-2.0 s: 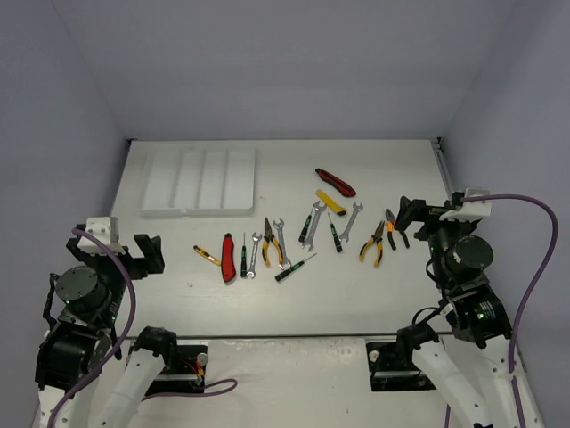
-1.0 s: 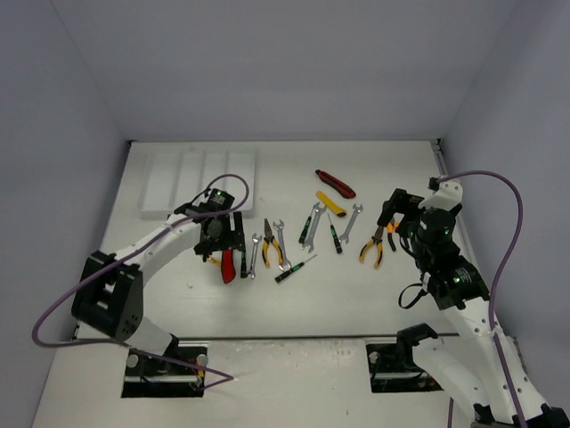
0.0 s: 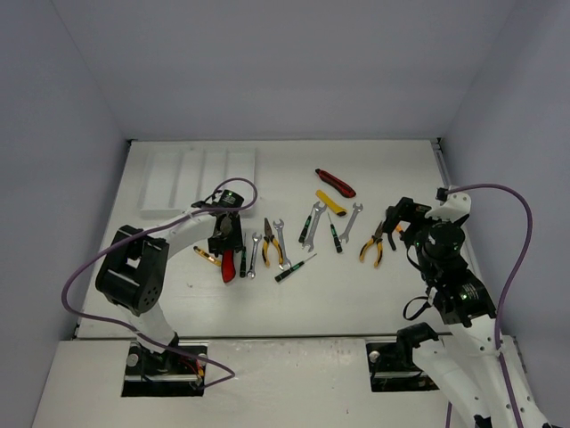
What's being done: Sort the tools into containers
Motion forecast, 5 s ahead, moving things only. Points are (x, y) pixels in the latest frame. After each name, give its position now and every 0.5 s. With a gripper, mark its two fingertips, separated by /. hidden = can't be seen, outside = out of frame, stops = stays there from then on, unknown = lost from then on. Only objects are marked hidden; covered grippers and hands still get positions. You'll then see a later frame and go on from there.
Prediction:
red utility knife: (228, 258) (227, 250) (163, 182) (147, 179) (150, 188) stops
red and black utility knife: (336, 183) (336, 183) (336, 183) (336, 183) (336, 183) (336, 183) (336, 183) (336, 183) (335, 183) (335, 182) (323, 182)
robot's left gripper: (225, 252)/(236, 251) (225, 245)/(232, 245) (163, 170)/(170, 169) (145, 176)/(152, 176) (144, 180)/(160, 181) (135, 147)/(161, 141) (121, 189)/(154, 177) (155, 238)/(184, 227) (155, 237)/(184, 227) (155, 237)/(184, 227) (170, 228)/(197, 219)
robot's right gripper: (390, 207)/(424, 215) (391, 209)/(426, 217) (390, 213)/(424, 220) (377, 218)/(410, 223) (371, 220)/(404, 224) (362, 187)/(396, 189) (350, 182)/(369, 177) (338, 184)/(355, 177) (331, 195)/(347, 187) (337, 190)/(344, 186) (325, 176)/(333, 173)

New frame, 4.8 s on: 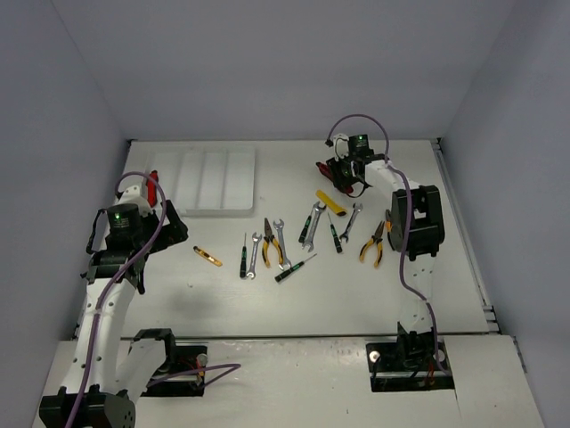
red and black utility knife: (335, 177) (309, 186) (283, 195) (268, 200) (267, 199) (266, 199) (225, 189) hidden (164, 185) (164, 185) hidden
robot's left gripper: (156, 237)/(184, 227) (196, 210)/(223, 204) (233, 202)/(258, 197) (244, 205)/(263, 200) (253, 205)/(266, 202) (266, 202)/(268, 201) (237, 195)/(239, 194) (162, 162)/(164, 162) (157, 169)/(159, 169) (149, 171)/(165, 172) (155, 185)/(173, 178)
robot's right gripper: (336, 185)/(342, 181) (300, 180)/(308, 176) (280, 219)/(289, 216) (271, 221)/(280, 219) (269, 220)/(278, 218) (270, 220)/(278, 218) (270, 219)/(293, 212) (305, 235)/(331, 228) (312, 248)/(337, 240) (311, 250)/(337, 241) (316, 249)/(341, 241)

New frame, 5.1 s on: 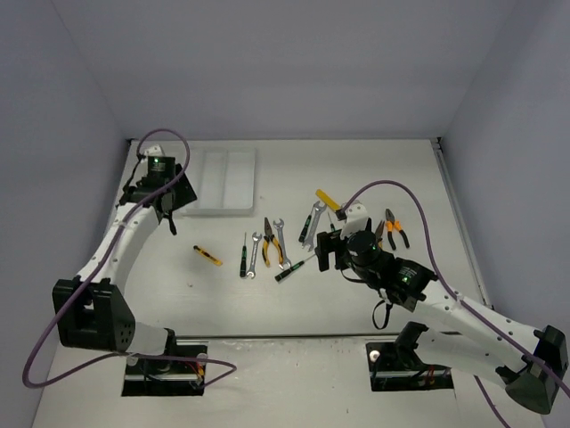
small yellow utility knife: (208, 256) (208, 256) (208, 256) (198, 258) (177, 229) (165, 207) (156, 191) hidden hidden hidden hidden
large yellow utility knife: (330, 202) (330, 202) (330, 202) (330, 202) (330, 202) (330, 202) (330, 202) (330, 202) (330, 202) (329, 202) (314, 189)
robot's left gripper: (171, 206)/(188, 198) (197, 254)/(212, 245) (200, 261)/(210, 254) (196, 256)/(198, 255) (152, 187)/(154, 186) (157, 186)/(159, 186) (139, 170)/(161, 170) (152, 184)/(178, 177) (163, 214)/(188, 206) (163, 215)/(188, 207) (187, 217)/(211, 211)
robot's right gripper: (318, 250)/(343, 241) (322, 256)/(348, 247) (325, 257)/(350, 249) (325, 257)/(351, 249) (325, 258)/(350, 250) (322, 259)/(348, 251) (317, 239)/(342, 230) (318, 208)/(338, 201) (331, 212)/(347, 205) (333, 212)/(342, 207) (333, 203)/(337, 201)

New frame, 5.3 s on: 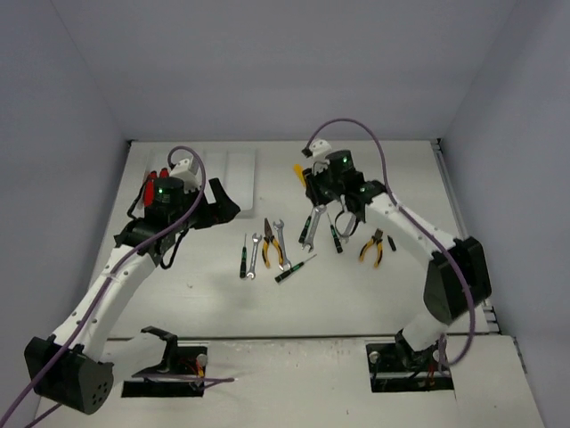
large yellow utility knife: (305, 182) (278, 191) (271, 195) (269, 197) (260, 200) (207, 185) hidden hidden hidden (163, 170) (163, 170)
robot's left gripper: (214, 212)/(238, 208) (240, 196)/(263, 190) (257, 197)/(273, 193) (268, 197)/(275, 195) (271, 196)/(272, 195) (199, 175)/(200, 175) (157, 161)/(158, 161) (144, 172)/(160, 172) (176, 162)/(197, 160) (229, 241)/(247, 242) (239, 254)/(250, 254)
robot's right gripper: (309, 194)/(314, 191) (276, 218)/(281, 215) (276, 214)/(281, 210) (273, 215)/(278, 211) (270, 218)/(281, 211) (286, 222)/(309, 210) (312, 240)/(336, 228) (315, 241)/(339, 230) (316, 240)/(341, 230) (319, 241)/(343, 231) (321, 245)/(346, 235)

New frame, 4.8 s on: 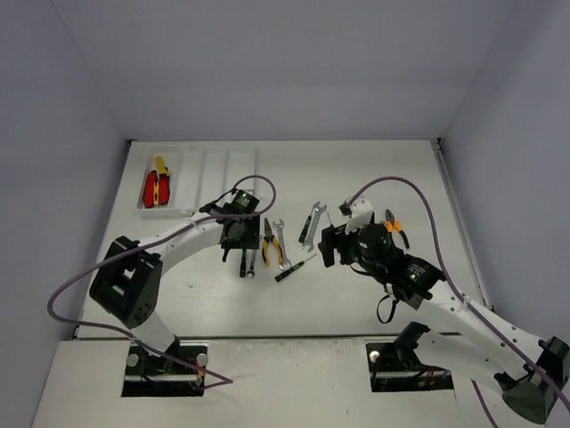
black and green screwdriver: (243, 257) (241, 257) (223, 237) (186, 194) (183, 190) hidden (189, 193) stops
black and green screwdriver: (294, 268) (294, 268) (294, 268) (294, 268) (294, 268) (294, 268) (294, 268) (293, 269) (284, 264) (214, 186) (179, 187)
robot's left gripper: (238, 246)/(252, 246) (240, 257)/(244, 257) (222, 230)/(224, 230) (181, 177)/(182, 177) (176, 188)/(191, 189) (248, 200)/(264, 207) (281, 258)/(292, 269) (283, 276)/(289, 281) (285, 269)/(286, 270) (209, 188)/(211, 187) (176, 191)/(182, 190)
robot's right gripper: (321, 244)/(345, 234) (322, 245)/(346, 236) (323, 244)/(348, 235) (323, 246)/(347, 236) (324, 246)/(348, 237) (330, 240)/(356, 232) (346, 235)/(374, 229) (350, 236)/(378, 230) stops

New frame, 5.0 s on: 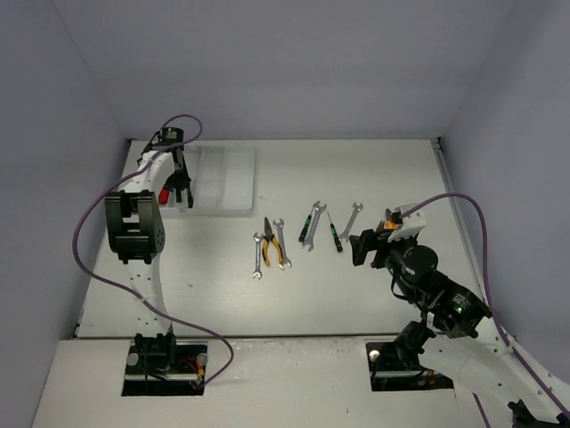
black and green screwdriver: (306, 226) (306, 226) (306, 226) (306, 226) (305, 225) (294, 220) (222, 177) (187, 180) (186, 182) (185, 185) hidden
robot's left gripper: (177, 191)/(182, 190) (183, 186)/(195, 185) (277, 209)/(288, 212) (296, 232)/(307, 236) (299, 232)/(305, 234) (292, 229)/(294, 229) (207, 179)/(209, 179) (179, 182)/(185, 182) (180, 181)/(192, 180) (176, 205)/(196, 203) (170, 215)/(191, 213)
robot's right gripper: (351, 236)/(379, 231) (351, 236)/(379, 231) (351, 236)/(379, 231) (353, 236)/(381, 232) (353, 237)/(381, 232) (353, 237)/(381, 232) (352, 237)/(380, 233) (352, 237)/(380, 233) (340, 241)/(367, 236) (333, 241)/(346, 238) (333, 243)/(343, 241)

